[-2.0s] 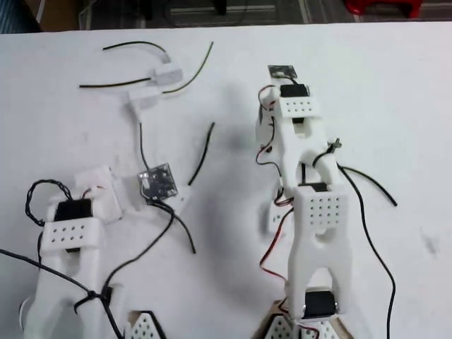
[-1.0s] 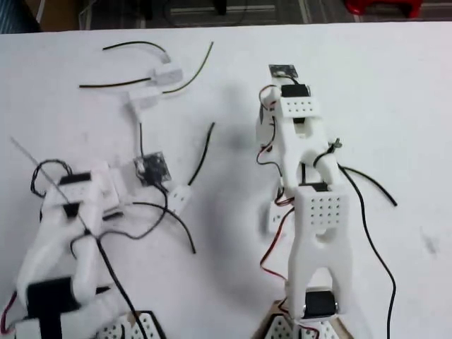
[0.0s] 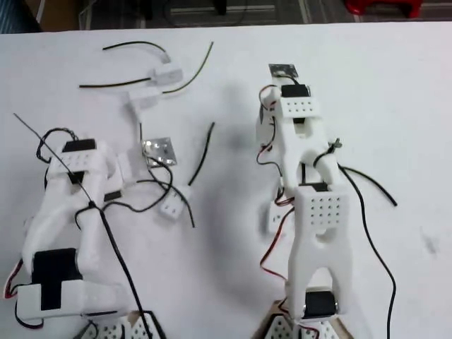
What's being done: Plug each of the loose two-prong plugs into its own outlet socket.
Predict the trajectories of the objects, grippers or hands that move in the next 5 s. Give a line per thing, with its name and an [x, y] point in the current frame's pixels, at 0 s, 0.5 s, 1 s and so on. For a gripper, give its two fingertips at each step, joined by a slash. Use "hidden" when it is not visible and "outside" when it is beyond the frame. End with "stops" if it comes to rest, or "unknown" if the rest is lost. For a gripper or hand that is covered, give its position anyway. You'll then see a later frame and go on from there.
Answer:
white two-prong plug with black cord: [122, 186] [126, 185] [122, 179] [122, 179] [121, 181] [121, 180] [120, 177] [121, 177] [123, 176] [125, 176] [127, 176]
left gripper: [121, 193]/[118, 181] [129, 202]/[125, 179] [125, 194]/[121, 173] [123, 187]/[120, 170] [119, 175]/[115, 160] [113, 182]/[108, 165] [114, 185]/[112, 169] [121, 185]/[118, 169] [122, 183]/[119, 169] stops

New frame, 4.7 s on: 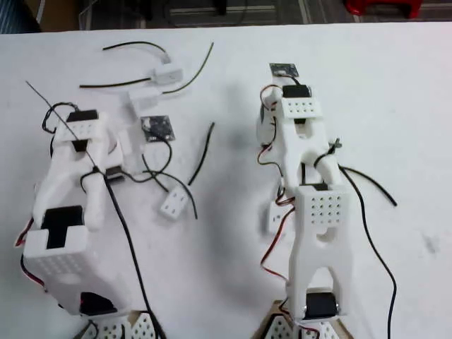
white two-prong plug with black cord: [126, 176] [127, 176] [128, 177] [128, 175] [126, 158] [150, 106] [148, 109] [158, 114] [138, 129] [102, 120] [116, 121]
left gripper: [123, 180]/[121, 168] [125, 184]/[122, 169] [127, 187]/[124, 170] [130, 182]/[127, 169] [128, 165]/[125, 153] [152, 113]/[147, 105] [155, 105]/[144, 111] [163, 104]/[155, 115] [141, 117]/[138, 131] [102, 109]/[102, 122] [116, 112]/[116, 124]
right gripper: [268, 148]/[286, 147] [268, 148]/[286, 147] [268, 148]/[286, 147] [268, 148]/[286, 147] [268, 148]/[286, 147] [268, 148]/[286, 147] [268, 148]/[286, 147] [268, 148]/[286, 147] [268, 148]/[286, 146] [253, 121]/[270, 116] [209, 119]/[224, 111]

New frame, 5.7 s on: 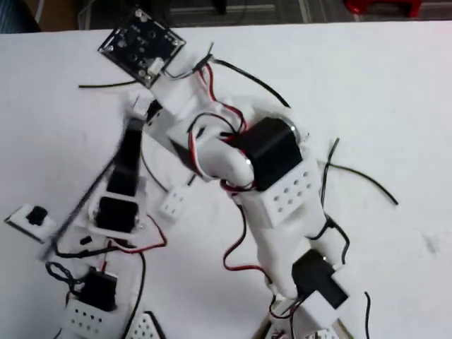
white two-prong plug with black cord: [134, 121] [140, 129] [146, 123] [124, 105] hidden [134, 131] hidden hidden hidden hidden hidden
left gripper: [136, 117]/[134, 126] [143, 120]/[140, 131] [150, 115]/[146, 125] [130, 103]/[123, 110] [132, 124]/[122, 119] [134, 142]/[129, 130] [142, 157]/[133, 146] [157, 179]/[147, 171] [165, 187]/[153, 178] [172, 194]/[160, 186] [173, 197]/[161, 189]
right gripper: [148, 117]/[160, 105] [151, 115]/[163, 103] [192, 87]/[206, 76] [207, 75]/[221, 66] [246, 49]/[261, 43] [261, 41]/[277, 36] stops

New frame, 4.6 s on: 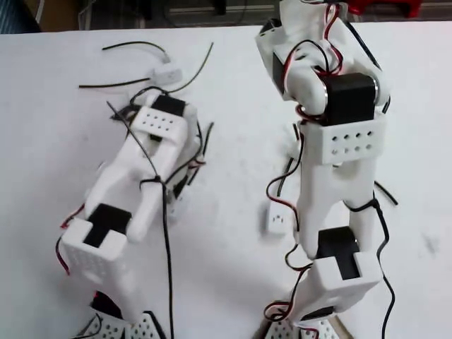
white outlet socket with black cord: [175, 201] [175, 201] [175, 201] [178, 193] [185, 180] [194, 170] stops
left gripper: [173, 196]/[161, 188] [173, 198]/[161, 190] [173, 199]/[161, 192] [173, 197]/[161, 188] [174, 187]/[163, 177] [176, 156]/[157, 140] [157, 110]/[108, 94] [107, 126]/[54, 103] [117, 145]/[61, 122] [112, 145]/[58, 127] [102, 147]/[48, 131]
right gripper: [265, 40]/[280, 34] [264, 41]/[278, 35] [262, 41]/[277, 36] [262, 42]/[277, 36] [262, 41]/[277, 36] [266, 39]/[281, 34] [262, 45]/[277, 40] [207, 85]/[223, 76] [172, 151]/[184, 134] [175, 172]/[188, 153] [180, 173]/[191, 157]

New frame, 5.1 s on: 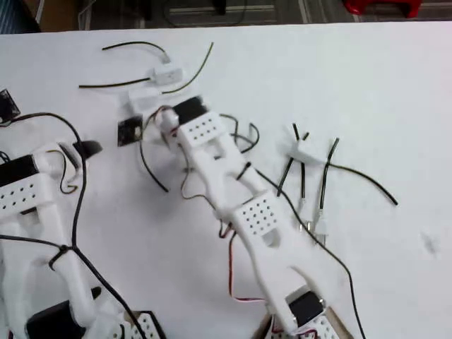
white outlet socket with black cord: [194, 170] [207, 134] [219, 98] [227, 76] stops
white outlet socket with black cord: [308, 154] [308, 154] [308, 154] [308, 154] [308, 154] [308, 154] hidden hidden hidden hidden [189, 172]
left gripper: [100, 148]/[46, 132] [108, 147]/[54, 135] [115, 145]/[62, 137] [119, 145]/[66, 138] [119, 145]/[66, 138] [119, 145]/[66, 138] [119, 145]/[66, 138] [118, 145]/[65, 139] [113, 146]/[61, 141] [109, 147]/[57, 142] [107, 148]/[54, 143]
right gripper: [181, 173]/[191, 158] [203, 140]/[215, 125] [225, 108]/[239, 91] [290, 82]/[305, 66] [348, 104]/[364, 89] [319, 151]/[334, 135] [299, 166]/[312, 150] [286, 164]/[298, 151] [246, 167]/[259, 157] [205, 170]/[221, 163] [188, 171]/[205, 166]

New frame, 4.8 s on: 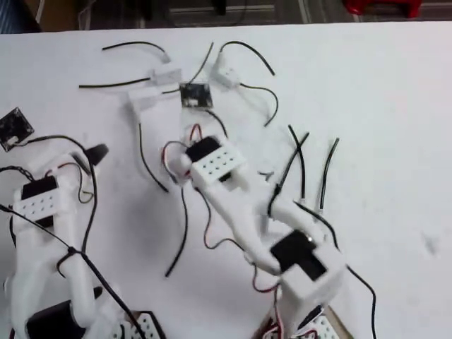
white outlet socket with black cord: [185, 169] [194, 176] [203, 182] stops
white two-prong plug with black cord: [304, 213] hidden hidden [304, 213] [304, 213] [307, 212] [311, 210] [305, 211] [296, 207] [289, 191] [283, 171]
white two-prong plug with black cord: [321, 227] [321, 227] [321, 227] [321, 227] [321, 227] [323, 226] [328, 225] hidden [330, 225] stops
left gripper: [107, 148]/[54, 143] [107, 148]/[54, 143] [107, 148]/[54, 143] [109, 148]/[56, 143] [122, 148]/[70, 140] [130, 149]/[78, 138] stops
right gripper: [181, 172]/[198, 167] [198, 170]/[215, 164] [215, 168]/[232, 161] [290, 173]/[308, 169] [326, 201]/[344, 200] [322, 218]/[340, 218] [307, 216]/[326, 216] [298, 183]/[318, 183] [286, 196]/[306, 195] [280, 189]/[298, 186] [275, 174]/[291, 169]

